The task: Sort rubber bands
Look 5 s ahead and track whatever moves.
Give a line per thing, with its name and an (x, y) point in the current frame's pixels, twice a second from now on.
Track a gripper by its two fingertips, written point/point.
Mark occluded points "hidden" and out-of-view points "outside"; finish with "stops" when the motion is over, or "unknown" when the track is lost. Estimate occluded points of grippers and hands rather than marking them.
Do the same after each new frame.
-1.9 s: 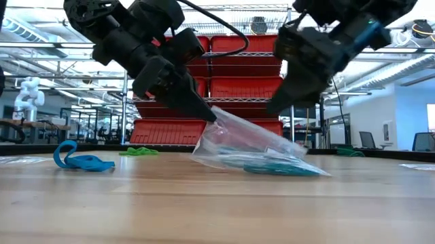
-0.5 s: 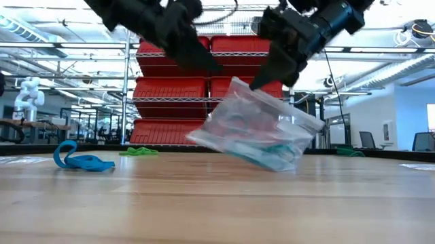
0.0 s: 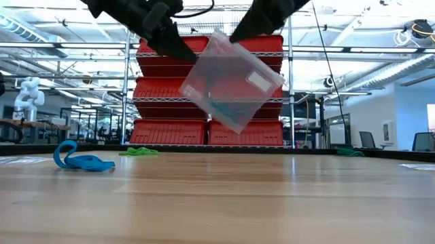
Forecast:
clear zip bag with teal rubber bands: (231, 81) (253, 154) (263, 158) (265, 159) (264, 159) (262, 159) (220, 161) (203, 162) (203, 162) (246, 152) (245, 115)
robot's left gripper: (194, 60)/(195, 59) (183, 86)/(183, 86) (183, 110)/(183, 110) (182, 106)/(183, 106) (182, 106)/(182, 106) (182, 106)/(183, 106) (181, 107)/(181, 107) (181, 108)/(181, 107) (181, 108)/(181, 107) (195, 91)/(195, 90) (203, 67)/(202, 61)
robot's right gripper: (230, 42)/(230, 42) (245, 147)/(245, 147) (269, 117)/(268, 118) (286, 149)/(286, 149) (261, 136)/(261, 136) (283, 157)/(283, 157) (229, 132)/(229, 132) (234, 133)/(236, 136) (216, 163)/(225, 166) (237, 133)/(238, 133) (240, 74)/(240, 74)

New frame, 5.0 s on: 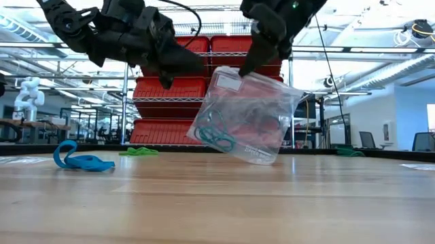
robot's left gripper: (203, 67)/(202, 61) (214, 83)/(216, 72) (211, 79)/(210, 66) (214, 72)/(213, 60) (214, 76)/(214, 68) (217, 66)/(217, 61) (217, 64)/(217, 64) (216, 66)/(216, 66) (217, 65)/(217, 65) (218, 60)/(218, 60) (219, 60)/(219, 60)
robot's right gripper: (240, 74)/(240, 74) (236, 70)/(236, 70) (238, 72)/(238, 72) (238, 72)/(238, 72) (237, 70)/(237, 70) (236, 70)/(236, 70) (234, 68)/(235, 68) (224, 56)/(227, 62) (222, 56)/(224, 62) (222, 58)/(223, 60) (226, 63)/(226, 63)

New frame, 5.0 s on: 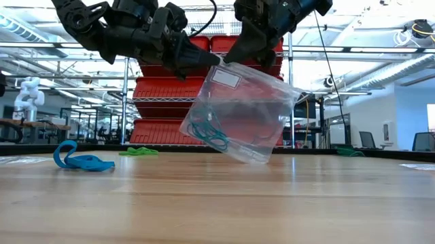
clear zip bag with teal rubber bands: (241, 112) (224, 109) (223, 105) (219, 111) (213, 133) (216, 149) (218, 155) (231, 155) (239, 155) stops
robot's left gripper: (219, 60)/(219, 60) (218, 54)/(218, 54) (217, 52)/(217, 52) (216, 50)/(216, 50) (207, 89)/(207, 89) (203, 131)/(204, 131) (206, 106)/(210, 105) (188, 88)/(190, 86) stops
robot's right gripper: (226, 63)/(226, 63) (243, 78)/(243, 78) (260, 87)/(260, 87) (276, 96)/(276, 96) (281, 101)/(282, 102) (260, 101)/(261, 101) (252, 158)/(252, 158) (270, 143)/(270, 143) (294, 114)/(294, 114) (422, 94)/(422, 94) outside

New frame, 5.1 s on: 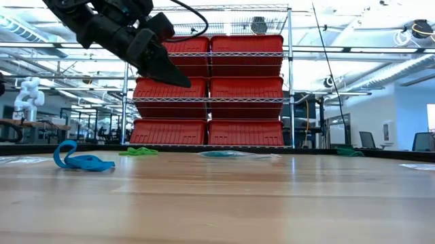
empty clear zip bag: (423, 167) (412, 156) (363, 127) (270, 105) (259, 102) (254, 101) (254, 103) (251, 103) (246, 102) (240, 101) (235, 87)
robot's left gripper: (190, 85)/(189, 83) (189, 85)/(189, 83) (194, 75)/(192, 71) (213, 65)/(209, 54) (235, 69)/(234, 56) (240, 55)/(239, 47) (240, 54)/(240, 53) (236, 62)/(236, 62) (238, 57)/(238, 57) (236, 43)/(236, 43) (235, 35)/(235, 35)
robot's right gripper: outside outside (395, 91)/(395, 91) (275, 62)/(275, 62) (267, 60)/(267, 60) (268, 64)/(268, 64) (266, 62)/(266, 62) (259, 55)/(260, 60) (243, 44)/(246, 52) (245, 50)/(245, 50) (259, 57)/(259, 57)

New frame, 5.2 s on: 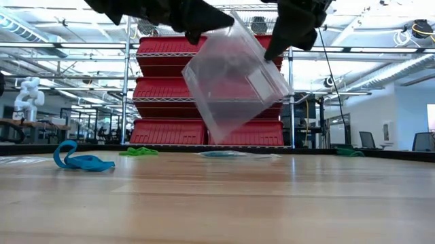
empty clear zip bag: (235, 79) (231, 71) (214, 92) (211, 97) (210, 97) (220, 95) (212, 90) (215, 91) (192, 112) (187, 105) (162, 70)
robot's left gripper: (232, 22)/(232, 22) (223, 16)/(223, 16) (215, 43)/(215, 43) (211, 48)/(211, 48) (211, 48)/(211, 48) (211, 47)/(211, 47) (212, 47)/(212, 47) (217, 55)/(217, 55) (209, 69)/(209, 69) (197, 65)/(197, 65) (166, 16)/(166, 16)
robot's right gripper: (268, 59)/(268, 59) (291, 67)/(291, 67) (292, 68)/(291, 72) (251, 70)/(251, 70) (238, 66)/(238, 66) (216, 63)/(216, 63) (212, 76)/(212, 76) (205, 70)/(216, 77) (225, 53)/(234, 62) (213, 38)/(218, 55) (131, 110)/(148, 121)

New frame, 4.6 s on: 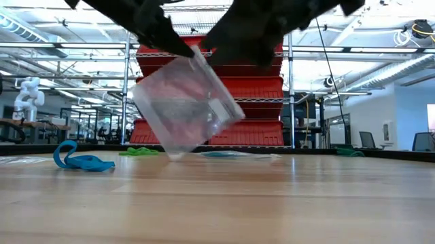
empty clear zip bag: (186, 102) (156, 62) (156, 64) (155, 66) (155, 67) (156, 67) (156, 68) (163, 69) (169, 69) (174, 71) (183, 66)
single blue rubber band: (86, 160) (86, 160) (94, 159) (102, 157) (102, 157) (102, 157) (102, 157) (94, 143) (102, 119) (171, 53) (213, 18)
robot's left gripper: (193, 56)/(193, 55) (162, 8)/(162, 8) (157, 7)/(157, 7) (157, 7)/(157, 7) (157, 8)/(157, 8) (158, 11)/(158, 11) (158, 16)/(158, 16) (159, 15)/(159, 15) (159, 16)/(159, 16) (163, 17)/(163, 17) (167, 16)/(167, 16)
robot's right gripper: (200, 48)/(206, 64) (119, 128)/(138, 136) (122, 158)/(135, 160) (160, 132)/(160, 132) (136, 135)/(143, 132) (111, 139)/(116, 134) (112, 140)/(118, 136) (112, 153)/(115, 150) (99, 109)/(99, 109) (195, 55)/(195, 55) (225, 1)/(225, 1)

